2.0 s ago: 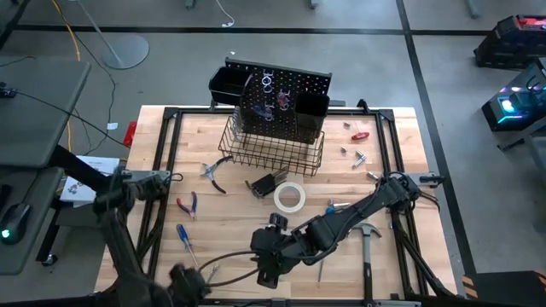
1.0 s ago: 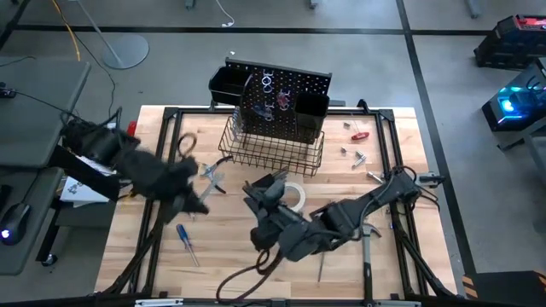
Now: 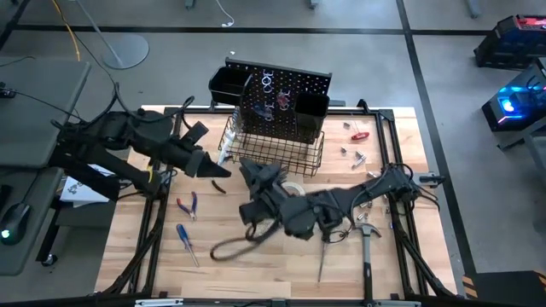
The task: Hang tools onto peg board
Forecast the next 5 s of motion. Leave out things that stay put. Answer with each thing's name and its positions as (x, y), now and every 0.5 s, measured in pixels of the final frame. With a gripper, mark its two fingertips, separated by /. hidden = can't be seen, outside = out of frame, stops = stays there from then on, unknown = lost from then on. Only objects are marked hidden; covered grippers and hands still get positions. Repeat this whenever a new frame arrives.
large silver wrench: (225, 150) (225, 155) (226, 157) (231, 151) (225, 144) hidden hidden hidden hidden hidden (238, 125)
robot's left gripper: (229, 175)/(229, 175) (229, 181)/(229, 181) (230, 182)/(230, 182) (233, 168)/(233, 168) (204, 143)/(205, 146) (167, 121)/(167, 127) (189, 150)/(187, 154) stops
robot's right gripper: (241, 164)/(242, 155) (232, 151)/(232, 143) (229, 140)/(229, 135) (239, 132)/(239, 132) (240, 136)/(240, 136) (232, 180)/(232, 180) (244, 156)/(244, 156) (254, 149)/(254, 149) (253, 147)/(253, 147) (256, 140)/(257, 140) (256, 145)/(262, 136)

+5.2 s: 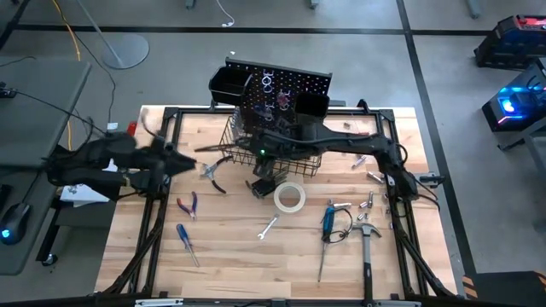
robot's left gripper: (198, 163)/(197, 168) (208, 218)/(207, 225) (218, 227)/(218, 227) (237, 254)/(237, 254) (241, 259)/(241, 259) (231, 243)/(231, 243) (247, 241)/(247, 241) stops
robot's right gripper: (259, 154)/(265, 142) (278, 220)/(281, 212) (269, 236)/(269, 236) (272, 225)/(272, 224) (269, 225)/(269, 225) (256, 231)/(256, 231) (265, 220)/(265, 220) (267, 215)/(267, 215) stops

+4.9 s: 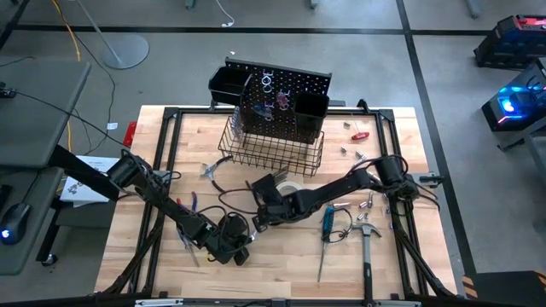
small silver wrench: (258, 230) (258, 229) (258, 229) (260, 230) (264, 242) (264, 242) (261, 243) (258, 244) (256, 245) hidden hidden
white tape roll: (288, 196) (288, 196) (288, 196) (288, 196) (288, 196) (288, 196) (282, 196) (276, 195) stops
black hex key set: (266, 184) (266, 184) (266, 184) (266, 184) (266, 184) (266, 184) (263, 182) (260, 179) stops
robot's left gripper: (250, 241)/(250, 241) (249, 238)/(249, 239) (247, 232)/(247, 233) (245, 231)/(246, 233) (242, 236)/(242, 238) (256, 248)/(258, 250) (256, 243)/(260, 251) (246, 246)/(249, 255) (247, 249)/(250, 255) (253, 250)/(253, 250) (260, 250)/(260, 250)
robot's right gripper: (266, 215)/(266, 215) (266, 215)/(266, 215) (266, 216)/(266, 216) (273, 219)/(273, 219) (277, 231)/(277, 231) (276, 228)/(276, 228) (272, 227)/(272, 227) (259, 232)/(259, 232) (258, 234)/(258, 234) (273, 226)/(273, 226) (289, 213)/(289, 213)

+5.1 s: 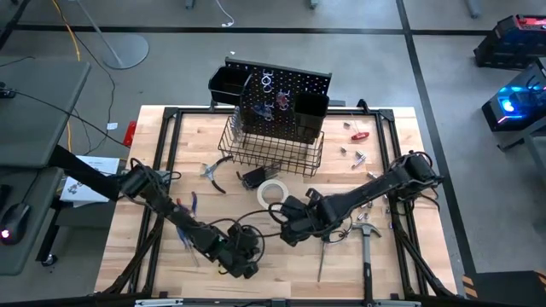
small silver wrench: hidden (215, 252) (214, 252) (218, 253) (245, 252) (284, 256) (299, 273) (297, 287) (292, 296) (293, 296) (299, 285)
robot's left gripper: (255, 252)/(255, 252) (214, 260)/(214, 260) (203, 256)/(203, 256) (200, 253)/(200, 253) (233, 250)/(233, 250) (270, 255)/(270, 255) (287, 268)/(287, 268) (285, 281)/(285, 281) (288, 288)/(288, 288) (289, 286)/(289, 286) (295, 273)/(295, 273)
robot's right gripper: (290, 215)/(290, 215) (291, 226)/(291, 226) (288, 222)/(288, 222) (288, 222)/(288, 222) (303, 226)/(303, 226) (328, 255)/(328, 255) (324, 294)/(324, 294) (313, 293)/(314, 291) outside/(308, 304) outside outside

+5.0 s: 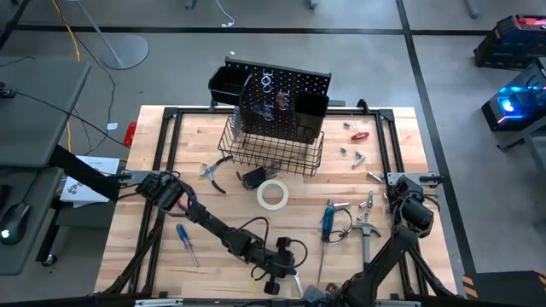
robot's left gripper: (295, 273)/(295, 273) (293, 280)/(293, 280) (292, 282)/(292, 282) (291, 283)/(291, 283) (291, 276)/(291, 276) (288, 259)/(288, 259) (275, 263)/(275, 263) (282, 262)/(282, 262) (289, 258)/(289, 258) (282, 265)/(282, 265) (267, 253)/(267, 253)
robot's right gripper: outside outside/(308, 303) outside/(311, 302) outside/(306, 299) (303, 305)/(307, 299) (316, 299)/(317, 297) (316, 292)/(316, 291) (318, 299)/(320, 284) (312, 296)/(315, 283) (317, 296)/(317, 295) (301, 269)/(301, 269)

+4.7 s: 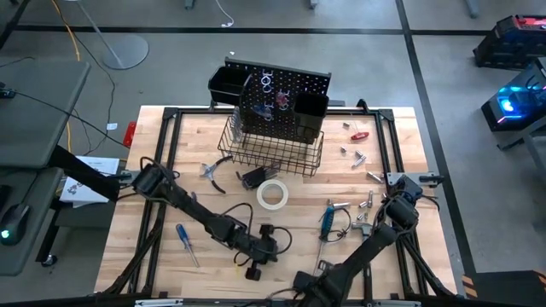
robot's left gripper: (276, 260)/(276, 260) (258, 248)/(258, 248) (246, 230)/(246, 230) (268, 220)/(268, 220) (282, 221)/(282, 221) (281, 219)/(281, 219) (281, 219)/(281, 219) (269, 227)/(269, 227) (284, 217)/(282, 226) (287, 218)/(283, 230) (278, 226)/(278, 227)
robot's right gripper: (312, 287)/(312, 287) (295, 253)/(295, 253) (296, 244)/(296, 244) (308, 230)/(308, 230) (306, 237)/(306, 237) stops

